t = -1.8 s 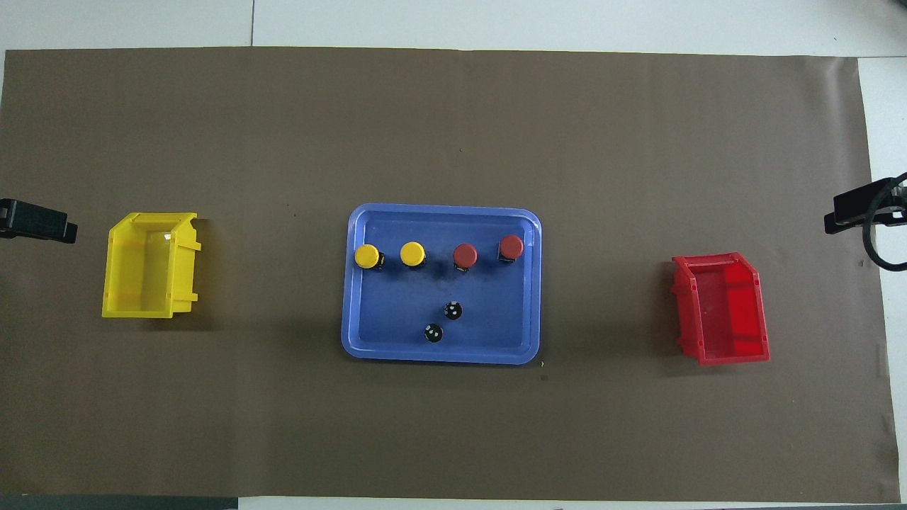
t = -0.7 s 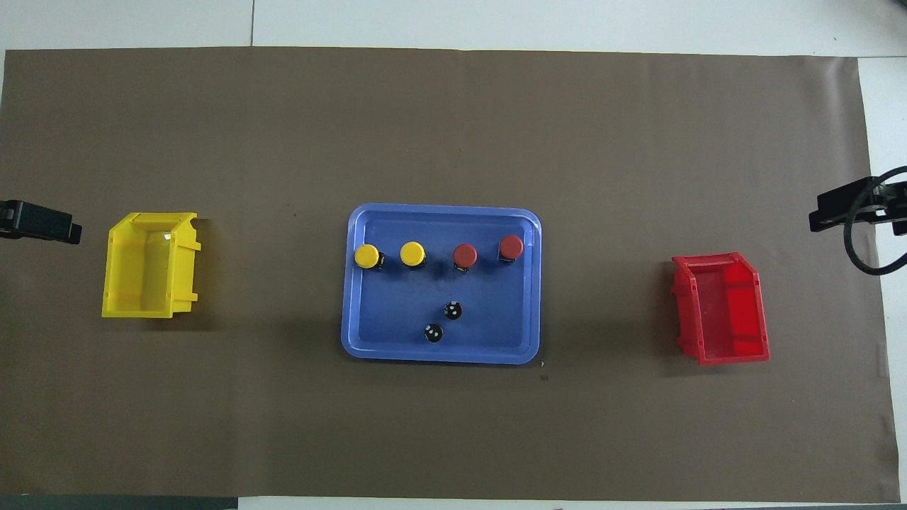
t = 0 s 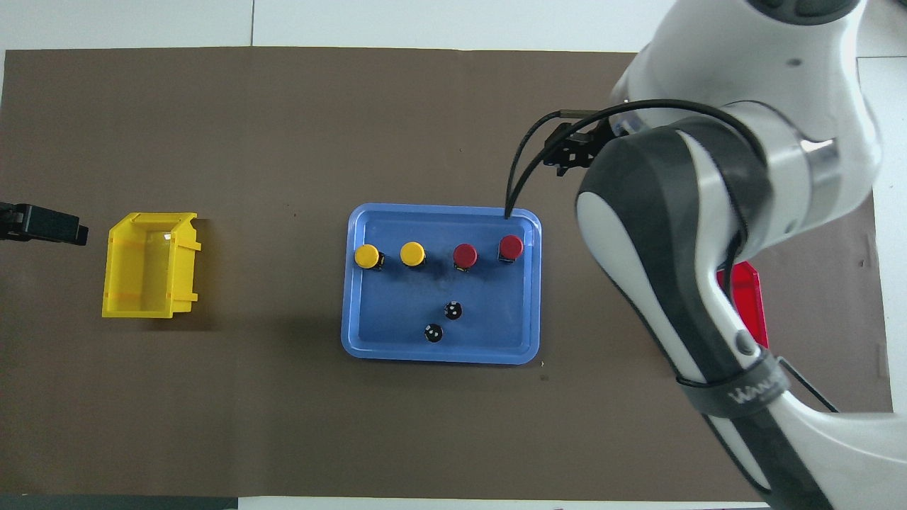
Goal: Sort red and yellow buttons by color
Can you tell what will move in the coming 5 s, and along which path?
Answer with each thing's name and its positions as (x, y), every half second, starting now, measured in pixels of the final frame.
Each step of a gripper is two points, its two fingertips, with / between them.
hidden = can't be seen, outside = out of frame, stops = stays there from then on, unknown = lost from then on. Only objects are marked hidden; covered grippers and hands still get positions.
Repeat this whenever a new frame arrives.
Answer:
yellow button: (368, 256) (368, 256) (368, 256) (368, 256) (368, 256) (368, 256) (368, 256) (368, 256) (368, 256) (368, 256) (286, 236)
red button: (510, 248) hidden (510, 248) (510, 248) (510, 248) (510, 248) (583, 243) (689, 271) (730, 310) (728, 319) (722, 321)
robot's left gripper: (77, 234)/(1, 229) (80, 239)/(5, 234) (83, 240)/(10, 236) (158, 230)/(88, 228) (325, 231)/(265, 236) (351, 229)/(295, 236) (353, 226)/(297, 233) (389, 240)/(339, 246) (387, 245)/(343, 251) (375, 248)/(353, 252) (346, 234)/(321, 240)
robot's right gripper: (635, 173)/(566, 168) (535, 207)/(479, 203) (538, 227)/(489, 224) (535, 239)/(496, 237) (528, 246)/(493, 244) (520, 243)/(497, 242) (560, 223)/(536, 223) (728, 270)/(700, 274) (769, 308)/(744, 314) (750, 315)/(728, 320) (739, 315)/(717, 319)

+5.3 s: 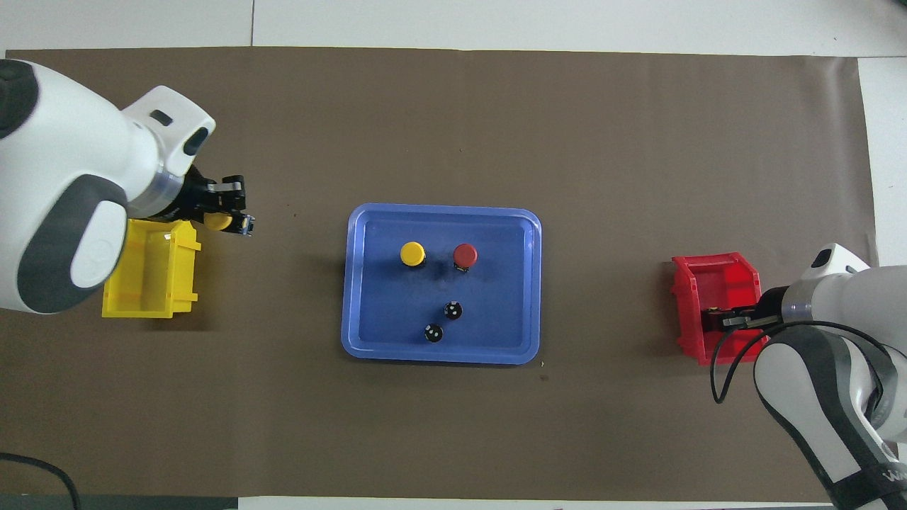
yellow button: (224, 221) (122, 233) (115, 262) (129, 278) (139, 284) stops
robot's left gripper: (241, 210)/(214, 215) (109, 215)/(82, 220) (113, 250)/(87, 255) (141, 269)/(116, 272) (151, 275)/(127, 279) (152, 277)/(129, 280) (153, 277)/(129, 281) (155, 276)/(124, 280) (157, 259)/(101, 266) (119, 241)/(53, 240) (101, 239)/(27, 232)
robot's right gripper: (733, 314)/(712, 318) (731, 316)/(710, 320) (746, 310)/(713, 317) (732, 262)/(693, 267) (585, 204)/(540, 204) (487, 209)/(448, 209) (489, 222)/(452, 221) (484, 240)/(448, 240) (488, 248)/(452, 249) stops

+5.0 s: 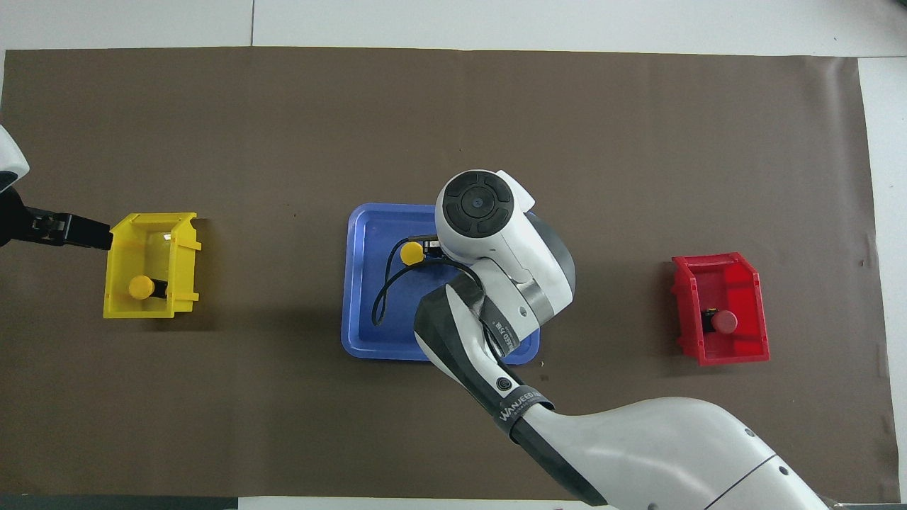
yellow button: (412, 255) (412, 255) (412, 255) (412, 255) (412, 255) hidden hidden hidden (357, 227) (247, 203) (127, 198)
red button: hidden hidden (701, 245) (723, 275) (720, 286) (714, 286) stops
robot's left gripper: (103, 239)/(30, 232) (98, 240)/(23, 231) (160, 233)/(86, 228) (377, 250)/(315, 253) (420, 247)/(367, 255) (438, 249)/(388, 258) (433, 246)/(397, 253) (427, 247)/(400, 252) (402, 237)/(379, 242) (220, 183)/(193, 185) (133, 188)/(108, 190)
robot's right gripper: (483, 251)/(454, 251) (495, 236)/(471, 236) (683, 229)/(658, 231) (760, 268)/(737, 270) (743, 279)/(720, 282) (734, 282)/(712, 285) (727, 279)/(701, 283) (758, 261)/(709, 268) (841, 240)/(776, 248) outside/(858, 223) outside/(848, 212)

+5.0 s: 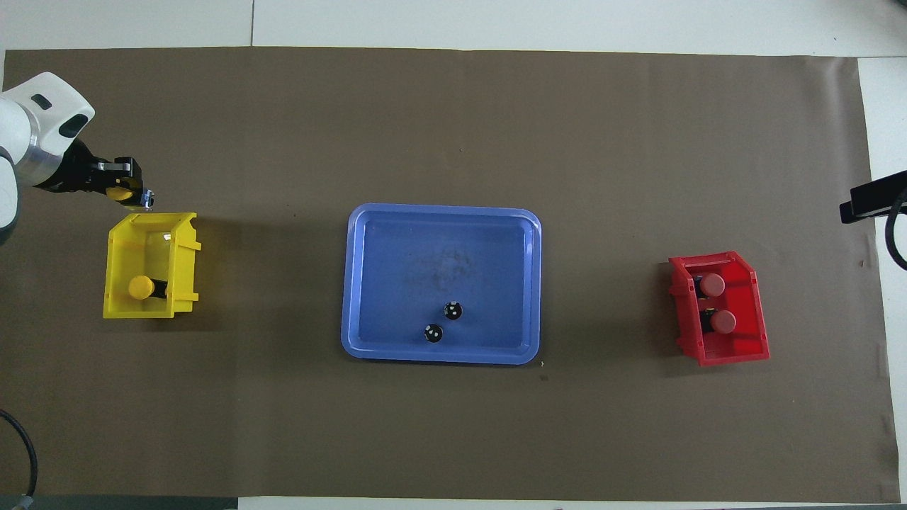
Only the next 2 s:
yellow button: (126, 195) (132, 225) (144, 237) stops
robot's left gripper: (135, 186)/(109, 187) (137, 216)/(112, 218) (153, 230)/(130, 231) (162, 229)/(136, 230) (135, 214)/(92, 216)

